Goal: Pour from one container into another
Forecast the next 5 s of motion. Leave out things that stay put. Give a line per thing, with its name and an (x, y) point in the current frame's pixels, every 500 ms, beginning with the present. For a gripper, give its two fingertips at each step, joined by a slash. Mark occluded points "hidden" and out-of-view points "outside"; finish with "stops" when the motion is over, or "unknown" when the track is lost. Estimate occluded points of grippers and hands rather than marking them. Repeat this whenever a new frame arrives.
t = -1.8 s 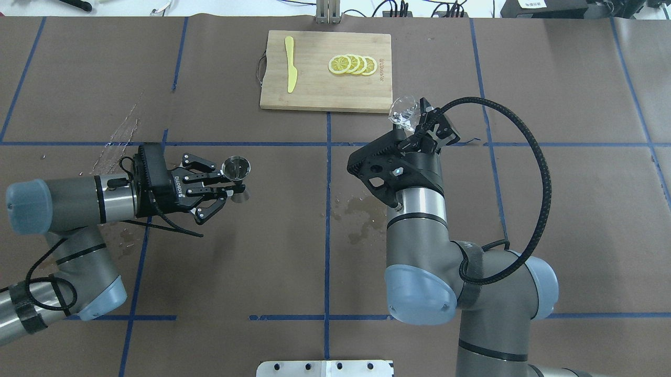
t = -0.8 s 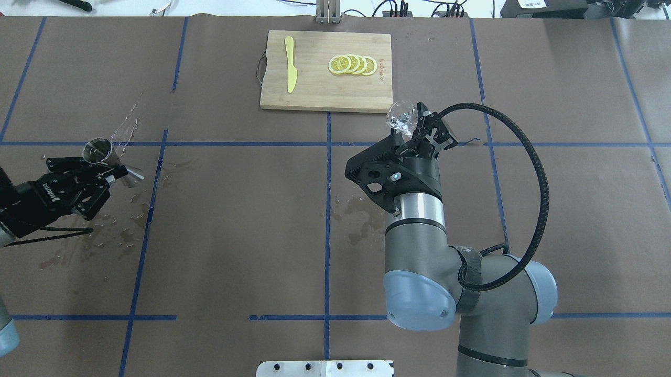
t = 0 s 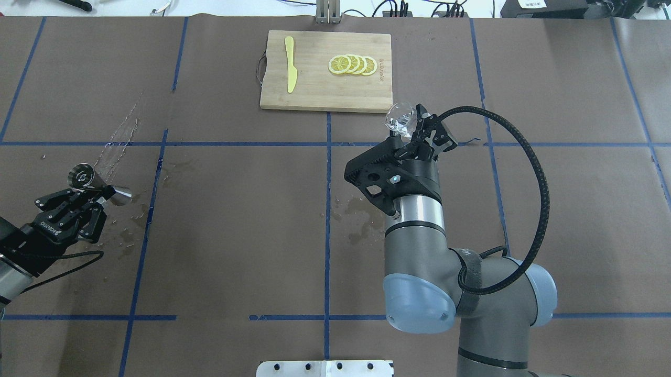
steel jigger: (97, 184) (86, 187) (87, 193) (97, 199) (107, 205) (112, 209) (116, 211) stops
robot's left gripper: (104, 182)/(112, 187) (91, 185)/(99, 189) (94, 192)/(102, 196) (104, 201)/(112, 205) (113, 206)/(120, 210) (117, 207)/(124, 211) (122, 210)/(130, 214) stops

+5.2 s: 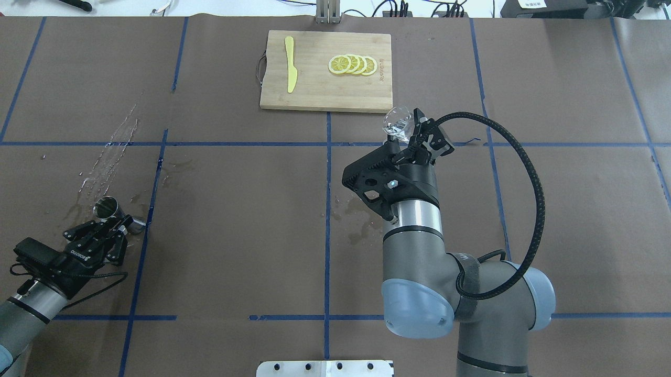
robot's left gripper: (123, 214)/(130, 218) (123, 214)/(130, 218) (123, 214)/(130, 218) (123, 214)/(130, 218) (122, 214)/(131, 218) (120, 214)/(132, 220) (117, 213)/(135, 222) (98, 207)/(133, 220) (90, 196)/(126, 208) (86, 191)/(123, 205) (76, 174)/(110, 197)

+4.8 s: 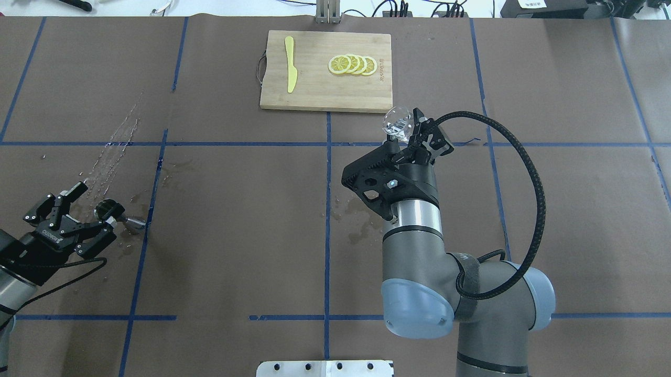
small clear glass cup: (399, 124) (399, 124) (399, 124) (399, 124) (399, 125) (398, 125) (397, 125) (396, 125) (413, 129) (449, 142) (491, 160)
robot's left gripper: (85, 184)/(120, 205) (54, 146)/(85, 174) outside/(27, 142) outside outside outside outside outside outside outside outside
robot's right gripper: (392, 122)/(416, 107) (392, 122)/(415, 108) (392, 122)/(415, 108) (392, 122)/(416, 108) (392, 122)/(415, 108) (391, 123)/(414, 109) (390, 123)/(414, 109) (390, 123)/(413, 109) (400, 125)/(425, 112) (442, 135)/(468, 125) (479, 155)/(504, 148)

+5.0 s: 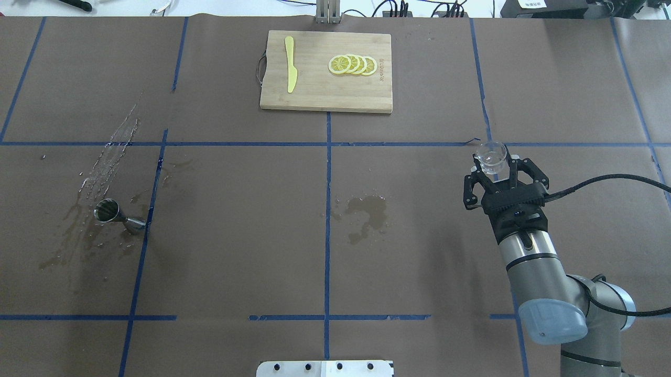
small clear glass cup: (490, 158) (508, 179) (510, 188) (515, 196) (521, 203) (525, 212) (525, 215) stops
robot's right gripper: (477, 154)/(503, 146) (492, 171)/(515, 166) (499, 181)/(520, 178) (505, 188)/(526, 186) (507, 196)/(528, 194) (510, 204)/(531, 202) (509, 207)/(530, 206) (506, 210)/(527, 208) (496, 214)/(532, 212) (495, 214)/(534, 211) (501, 205)/(541, 203)

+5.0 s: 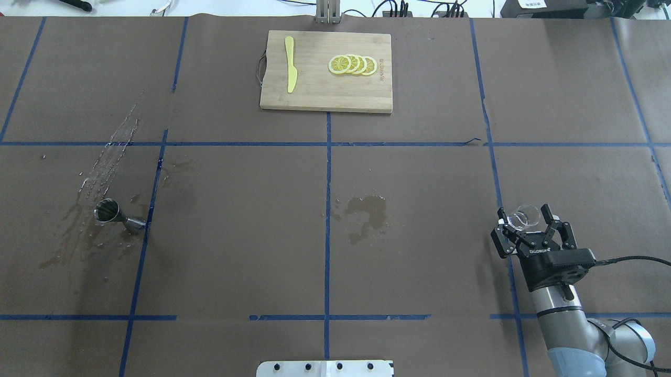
robot's right gripper: (500, 206)/(541, 203) (495, 190)/(538, 187) (514, 139)/(557, 136) (575, 109)/(617, 103) (668, 113)/outside outside outside outside outside outside outside

